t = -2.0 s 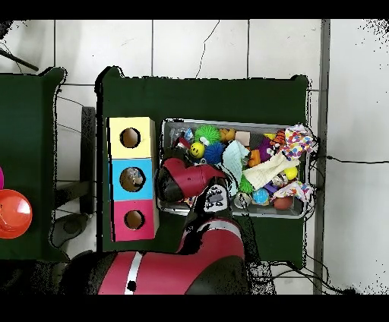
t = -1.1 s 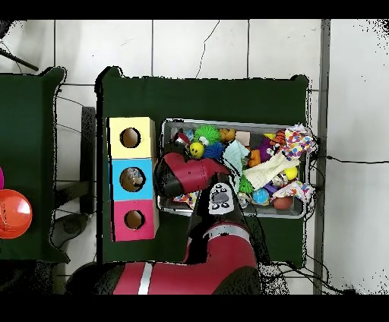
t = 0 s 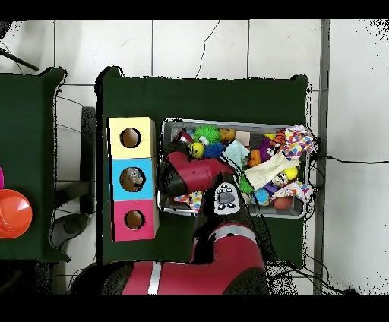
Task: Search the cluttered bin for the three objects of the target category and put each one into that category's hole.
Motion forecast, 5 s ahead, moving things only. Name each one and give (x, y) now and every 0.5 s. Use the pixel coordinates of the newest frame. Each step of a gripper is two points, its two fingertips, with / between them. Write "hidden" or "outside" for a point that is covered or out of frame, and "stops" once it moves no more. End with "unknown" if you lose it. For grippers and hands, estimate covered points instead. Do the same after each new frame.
gripper: (176, 136)/(183, 128) (177, 136)/(184, 128) (175, 138)/(182, 130) (176, 139)/(182, 131) (178, 139)/(184, 131) (176, 136)/(182, 127) (178, 129)/(183, 120) (182, 128)/(189, 119) (178, 136)/(184, 127) (174, 139)/(180, 130) (177, 140)/(183, 131)

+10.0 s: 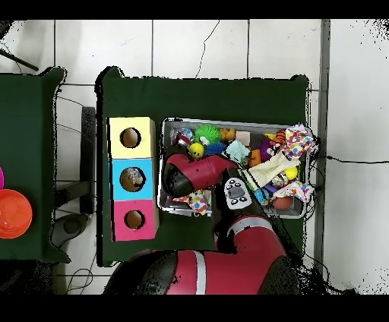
crushed clear plastic bottle: (182, 136) (182, 136) (181, 137) (179, 142) (176, 149) (169, 159) (165, 167) (164, 171) (165, 173) (170, 165) (183, 141)
gripper: (174, 138)/(176, 136) (174, 138)/(176, 135) (174, 138)/(176, 135) (171, 142)/(173, 140) (169, 149)/(171, 147) (162, 162)/(164, 159) (157, 168)/(159, 166) (156, 171)/(156, 171) (160, 175)/(160, 175) (160, 176)/(160, 176) (156, 175)/(156, 175)

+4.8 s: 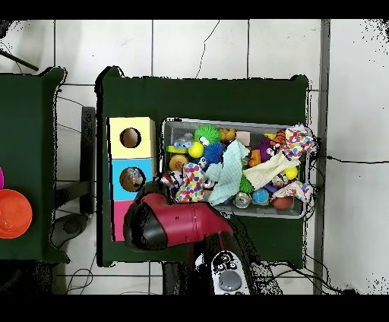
gripper: (158, 175)/(158, 175) (151, 175)/(151, 175) (150, 186)/(150, 186) (152, 185)/(152, 185) (152, 185)/(152, 185) (152, 185)/(152, 185) (155, 184)/(155, 184) (159, 179)/(159, 179) (166, 181)/(166, 181) (164, 187)/(164, 187) (162, 188)/(162, 188)

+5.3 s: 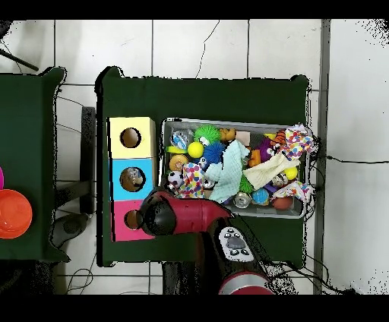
gripper: (162, 188)/(162, 188) (162, 187)/(162, 187) (163, 186)/(163, 186) (159, 181)/(159, 181) (157, 179)/(157, 179) (158, 173)/(158, 173) (171, 170)/(171, 170) (174, 168)/(174, 168) (173, 164)/(173, 164) (170, 164)/(170, 164) (168, 165)/(168, 165)

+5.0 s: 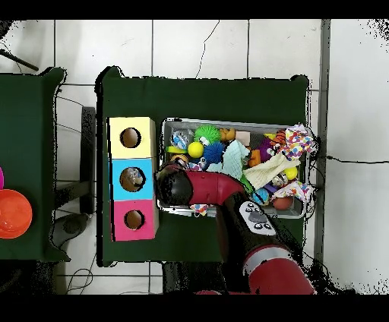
gripper: (168, 165)/(168, 165) (170, 158)/(170, 158) (170, 151)/(170, 151) (167, 137)/(167, 137) (172, 124)/(172, 124) (172, 125)/(172, 125) (178, 124)/(178, 124) (195, 124)/(195, 124) (187, 124)/(187, 124) (178, 127)/(178, 127) (169, 136)/(179, 129)

